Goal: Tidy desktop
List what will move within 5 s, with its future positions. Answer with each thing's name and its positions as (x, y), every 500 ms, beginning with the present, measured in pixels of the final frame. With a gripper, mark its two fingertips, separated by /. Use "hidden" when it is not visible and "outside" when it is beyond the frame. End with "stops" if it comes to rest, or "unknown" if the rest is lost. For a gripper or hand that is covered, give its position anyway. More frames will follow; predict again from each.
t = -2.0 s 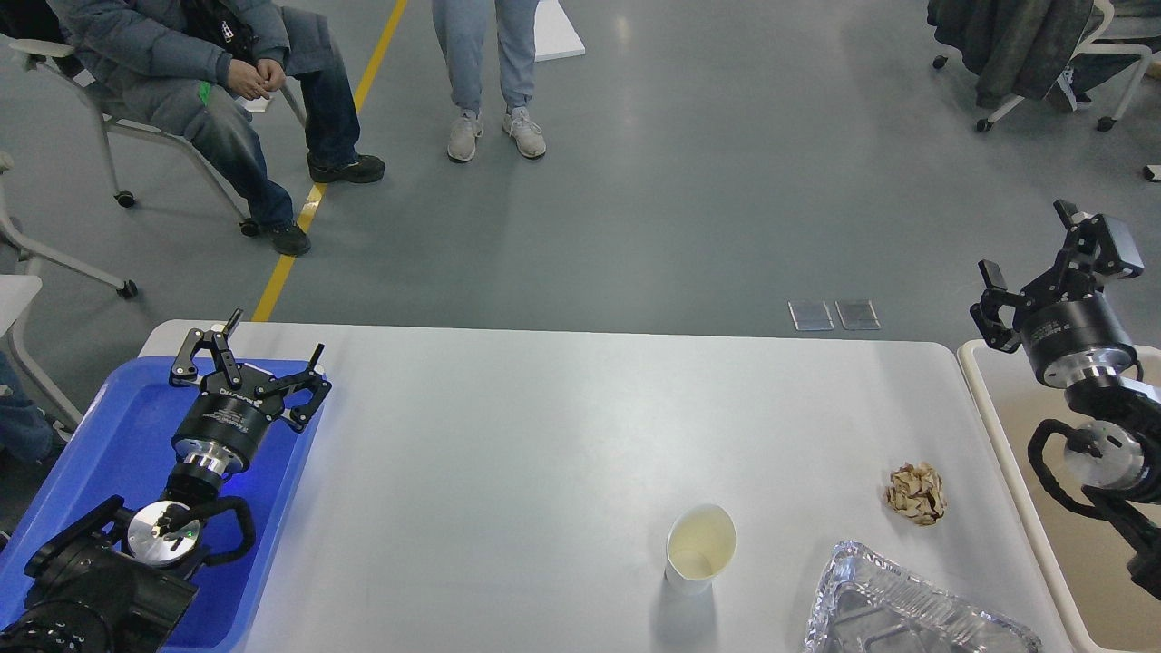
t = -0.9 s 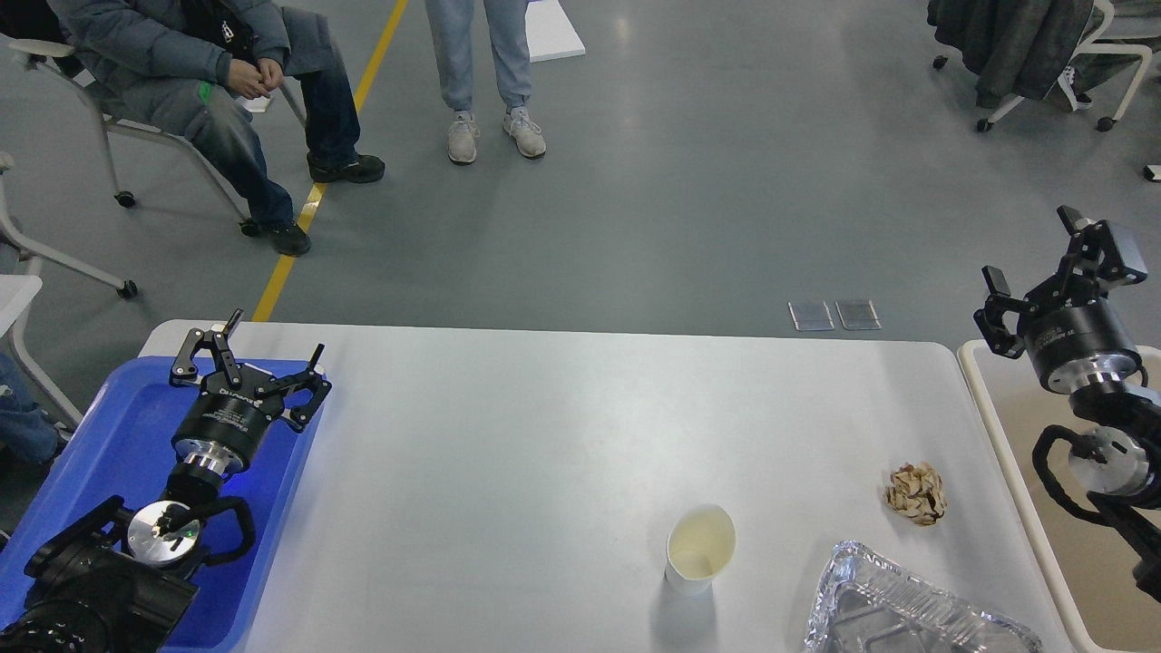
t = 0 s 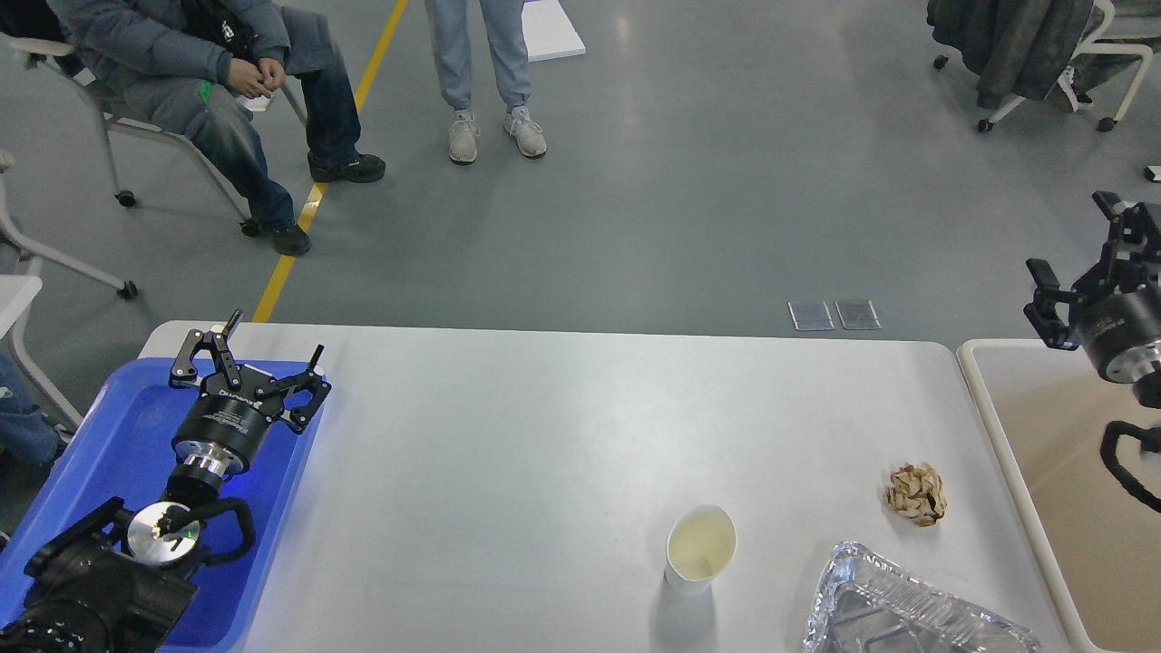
robot's right gripper: (1119, 191)/(1053, 251) outside outside (1136, 31)/outside (967, 157)/(1048, 157) (817, 273)/(898, 266) (841, 315)/(926, 327) (879, 362)/(968, 378) (826, 382)/(908, 393) (715, 477)/(785, 474) (678, 522)/(744, 517)

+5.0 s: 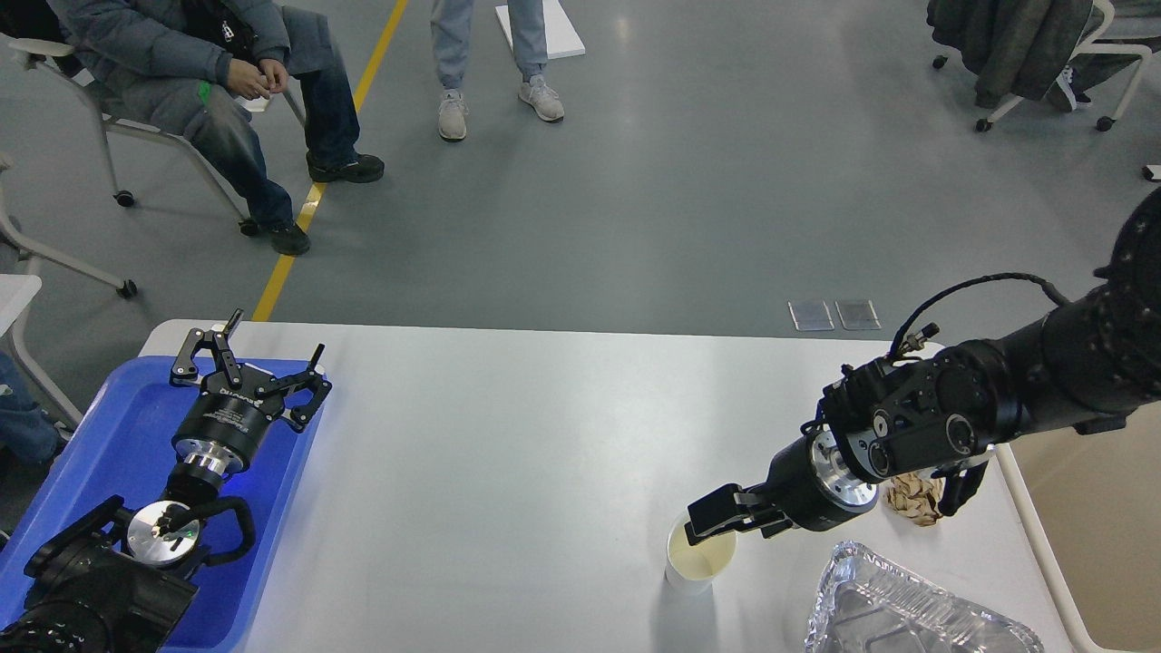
white paper cup: (698, 550) (698, 550) (700, 550) (708, 551) (727, 516) (777, 447) (826, 378) (892, 314) (1107, 339) hidden hidden
robot's right gripper: (679, 521)/(744, 516) (669, 537)/(725, 531) (702, 546)/(702, 546) (709, 535)/(709, 535) (723, 505)/(723, 505) (797, 398)/(797, 398) (836, 338)/(836, 338) (888, 302)/(888, 302) (1116, 322)/(1116, 322) outside outside

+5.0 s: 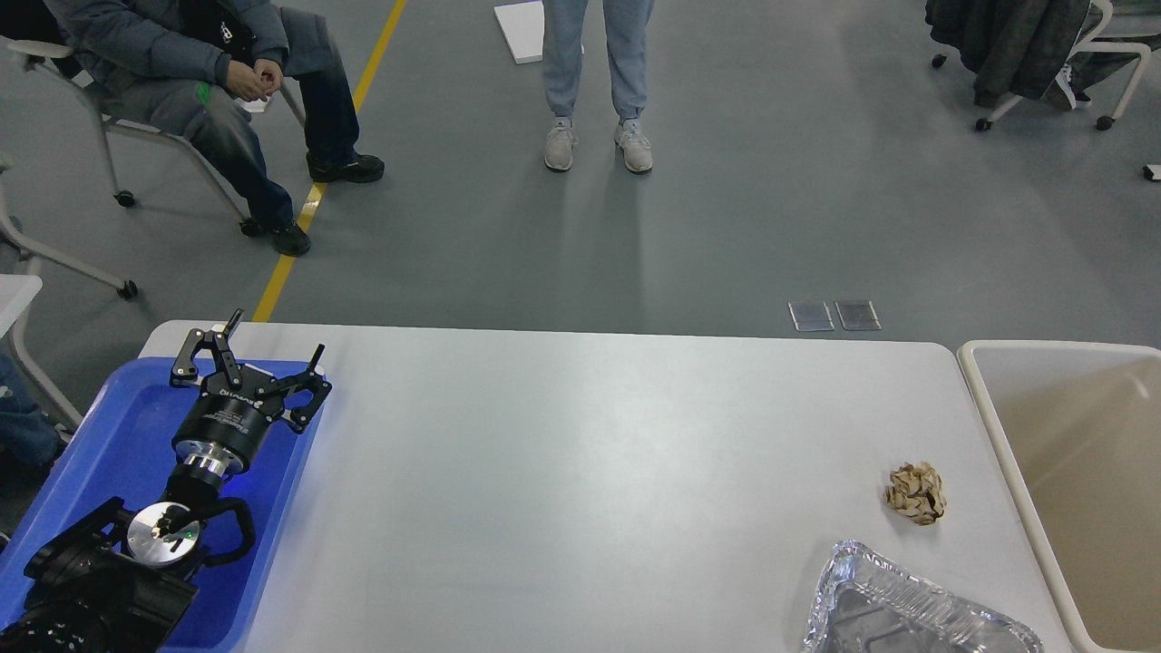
white paper cup: hidden (1132, 497) (1058, 564) hidden hidden hidden hidden hidden hidden hidden hidden
robot's right gripper: outside outside (1131, 471)/outside (1141, 424)/outside (1125, 330)/outside (1112, 185)/outside (1013, 123)/(1111, 132) (920, 227)/(1013, 226) (929, 325)/(1026, 320) (964, 412)/(1067, 411) unknown

